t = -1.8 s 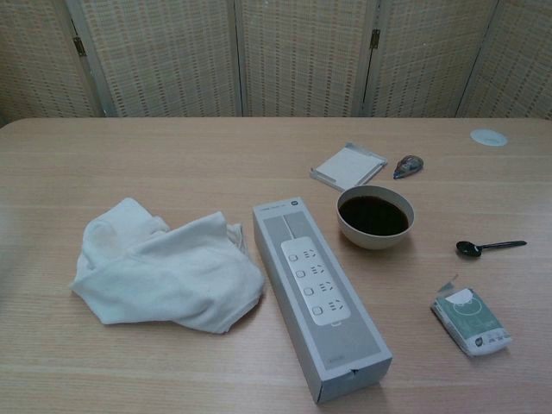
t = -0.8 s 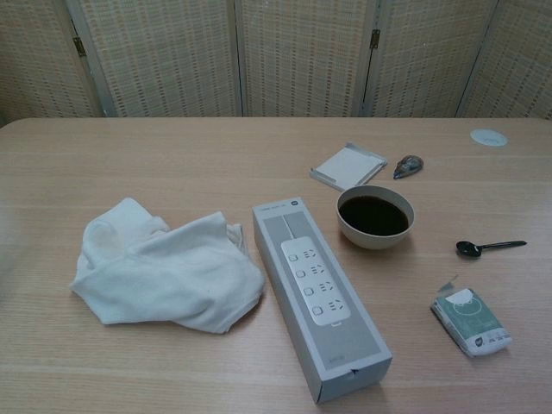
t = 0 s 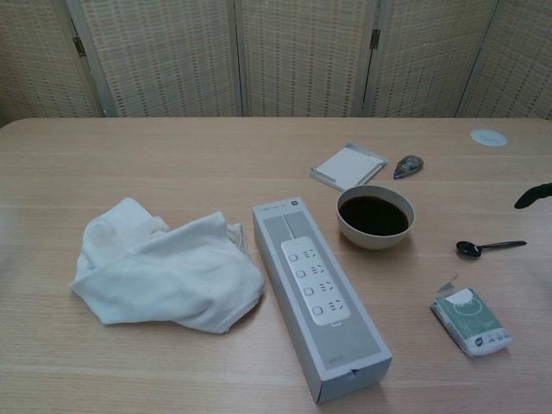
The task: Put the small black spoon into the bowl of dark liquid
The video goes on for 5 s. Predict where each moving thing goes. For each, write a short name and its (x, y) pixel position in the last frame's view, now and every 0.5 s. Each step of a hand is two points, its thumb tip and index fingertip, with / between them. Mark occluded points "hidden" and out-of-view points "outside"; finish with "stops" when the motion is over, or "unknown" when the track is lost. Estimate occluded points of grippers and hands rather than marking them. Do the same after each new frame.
small black spoon: (486, 248) (486, 248) (486, 248) (469, 247) (508, 256) (490, 253) (486, 253) (482, 251) (480, 248) (480, 247) (475, 245)
right robot hand: (550, 220)/(516, 207) (535, 243)/(489, 239) (505, 249)/(467, 248) (488, 259)/(451, 253) (525, 256)/(486, 252) (498, 235)/(461, 233) (501, 235)/(463, 234) (493, 236)/(458, 235) (500, 233)/(466, 232) (512, 232)/(474, 230) (486, 230)/(454, 229)

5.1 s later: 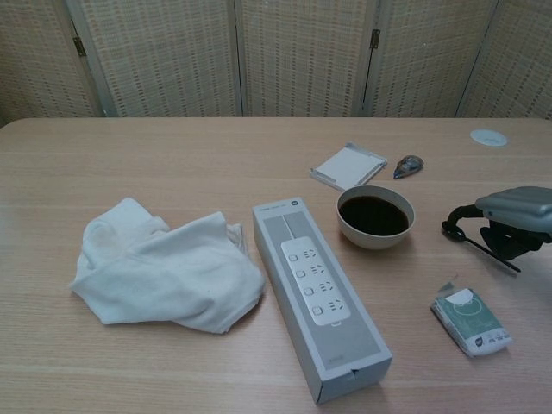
small black spoon: (474, 244) (443, 225) (448, 222) (448, 222) (454, 224) (465, 228) stops
right robot hand: (481, 229)/(449, 229) (502, 228)/(468, 226) (513, 226)/(475, 224) (508, 227)/(472, 227) (513, 229)/(479, 228) (526, 224)/(491, 223) (507, 218)/(471, 215) (507, 196)/(478, 179) (519, 220)/(490, 175) (496, 222)/(478, 190) (469, 234)/(454, 211)

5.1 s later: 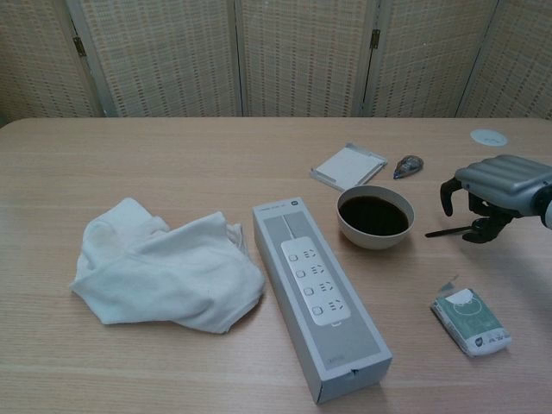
small black spoon: (467, 229) (467, 229) (468, 229) (469, 232) (469, 232) (469, 232) (469, 232) (467, 217) (449, 183) (388, 178) (350, 189)
right robot hand: (463, 237)/(449, 216) (452, 237)/(441, 221) (448, 242)/(439, 229) (454, 247)/(448, 235) (453, 245)/(448, 235) (452, 244)/(448, 237) (449, 240)/(447, 236) (446, 221)/(444, 216) (431, 180)/(430, 175) (378, 165)/(377, 161) (344, 175)/(343, 171)

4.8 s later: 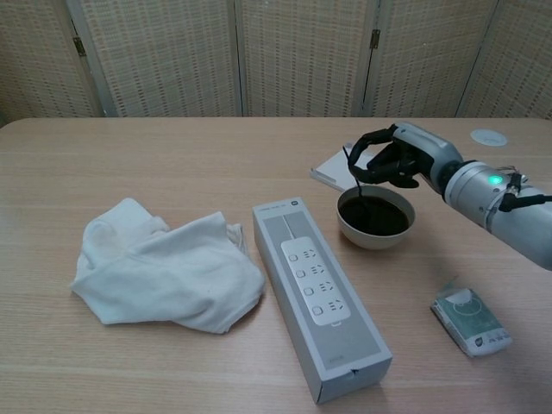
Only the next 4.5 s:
small black spoon: (357, 183) (339, 199) (344, 197) (346, 198) (367, 204) (359, 198) (353, 206) (371, 200) (363, 220) (362, 227)
right robot hand: (352, 169)/(350, 165) (333, 184)/(331, 179) (338, 181)/(336, 177) (339, 183)/(337, 179) (359, 192)/(357, 187) (351, 185)/(349, 180) (343, 195)/(342, 189) (362, 188)/(360, 182) (365, 198)/(358, 168) (449, 170)/(434, 138)

